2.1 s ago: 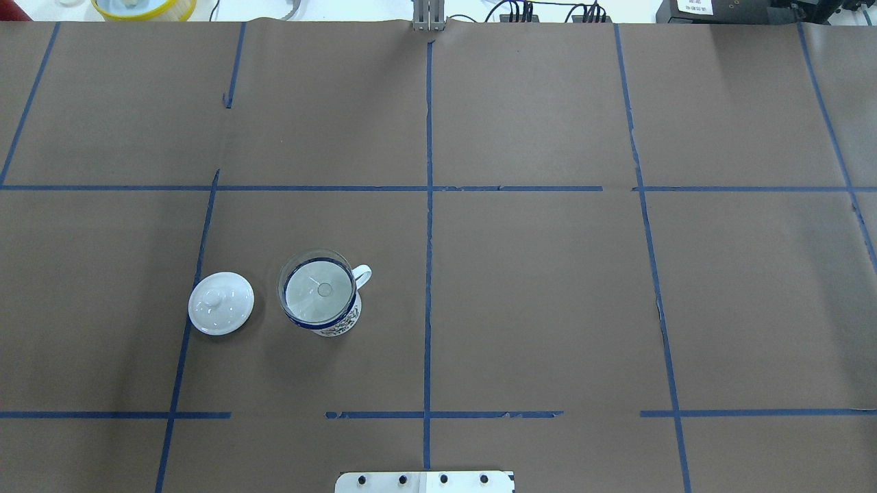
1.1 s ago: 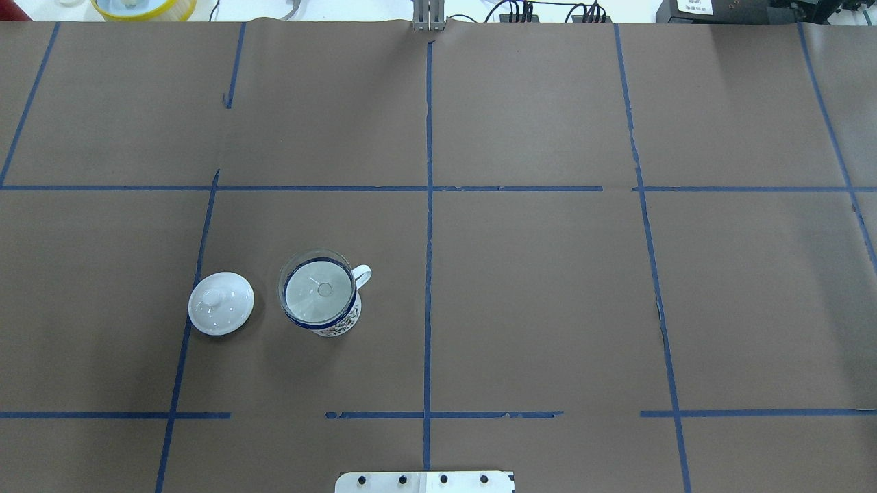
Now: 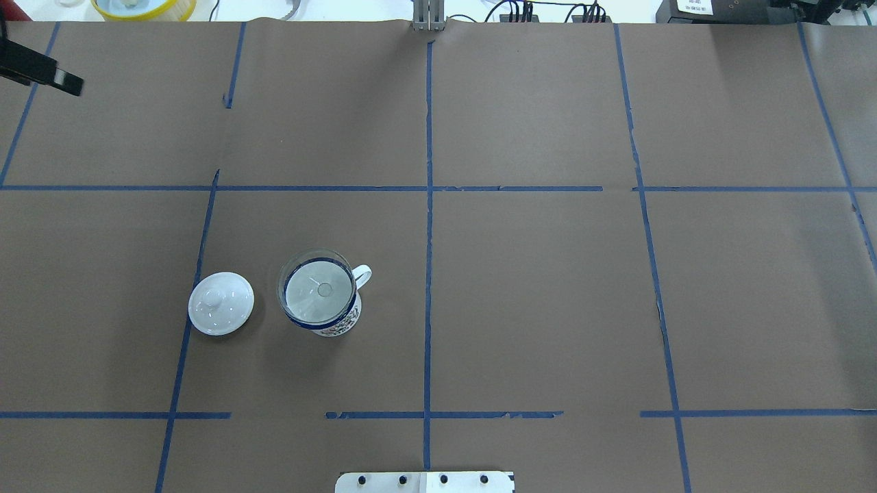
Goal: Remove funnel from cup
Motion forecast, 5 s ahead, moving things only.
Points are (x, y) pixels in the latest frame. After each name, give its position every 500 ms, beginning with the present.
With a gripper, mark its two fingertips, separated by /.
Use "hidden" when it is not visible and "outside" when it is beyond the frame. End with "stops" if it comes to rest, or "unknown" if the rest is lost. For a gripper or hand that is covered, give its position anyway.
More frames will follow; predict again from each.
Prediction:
clear glass funnel: (317, 288) (317, 288) (317, 288) (317, 288) (317, 288) (315, 284) (286, 258) (301, 205) (319, 144) (295, 118) (282, 115)
robot's left gripper: (40, 82)/(86, 92) (213, 183)/(270, 176) (310, 261)/(369, 246) (328, 276)/(379, 262) (335, 275)/(372, 265) (350, 270)/(352, 269) (324, 246)/(327, 245) (328, 178)/(331, 177) (337, 107)/(338, 105) (292, 81)/(293, 79) (283, 86)/(283, 84)

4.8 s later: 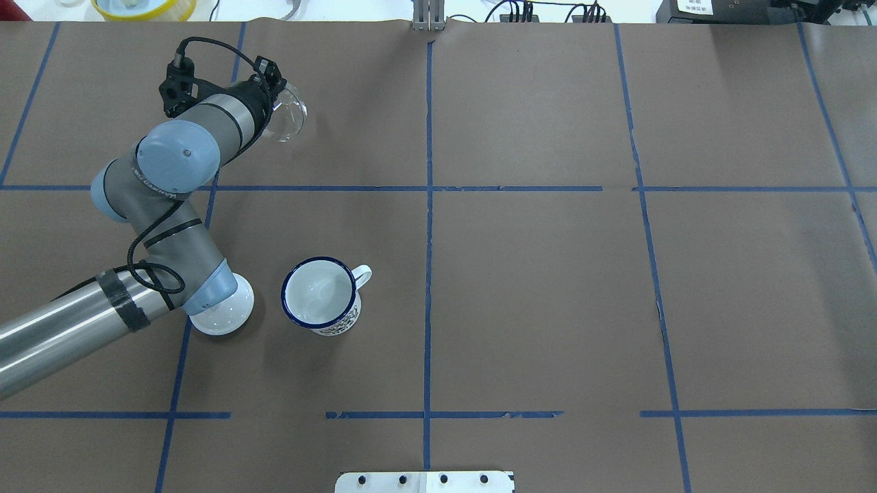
robot's left gripper: (281, 83)/(282, 81) (284, 87)/(285, 84) (279, 101)/(299, 66) (256, 119)/(296, 93) (203, 141)/(255, 137) (143, 199)/(196, 207) (138, 251)/(192, 259) (178, 262)/(230, 267) (186, 269)/(237, 275) (196, 285)/(241, 291) (201, 290)/(239, 296)

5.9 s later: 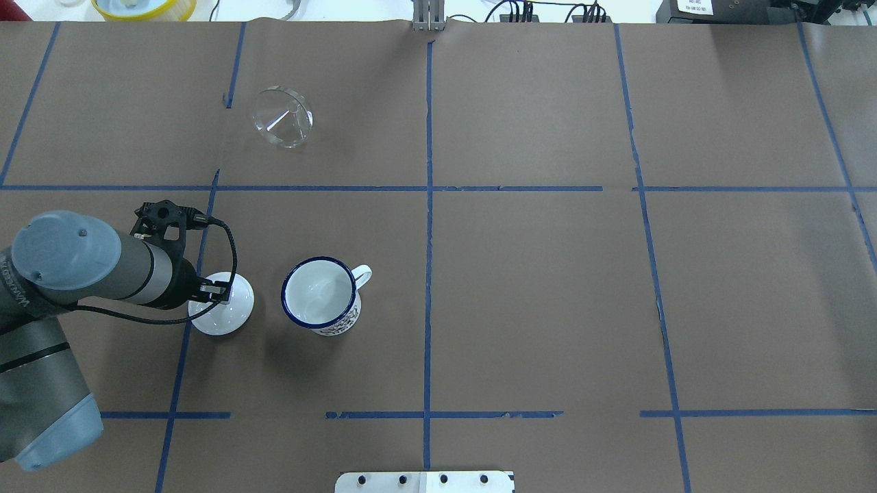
white round lid: (221, 303) (221, 298) (233, 291) (298, 283) (320, 288) stops
robot's left gripper: (201, 294)/(228, 298) (206, 288)/(225, 291) (198, 286)/(221, 288) (284, 269)/(309, 268) (306, 277)/(329, 276) (308, 283)/(331, 281) (307, 282)/(329, 281) stops

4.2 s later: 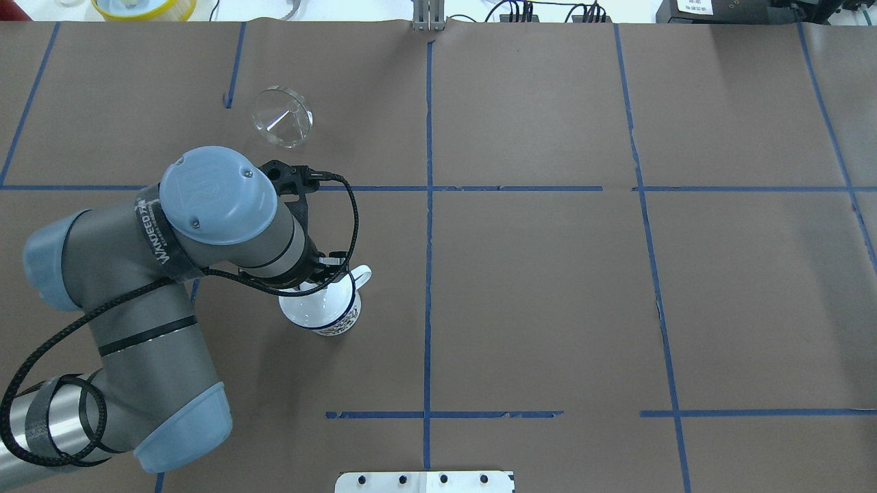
robot's left gripper: (300, 283)/(323, 282) (301, 283)/(323, 282) (302, 283)/(324, 282) (297, 283)/(328, 281) (262, 253)/(324, 254) (128, 167)/(188, 186) outside outside outside outside outside

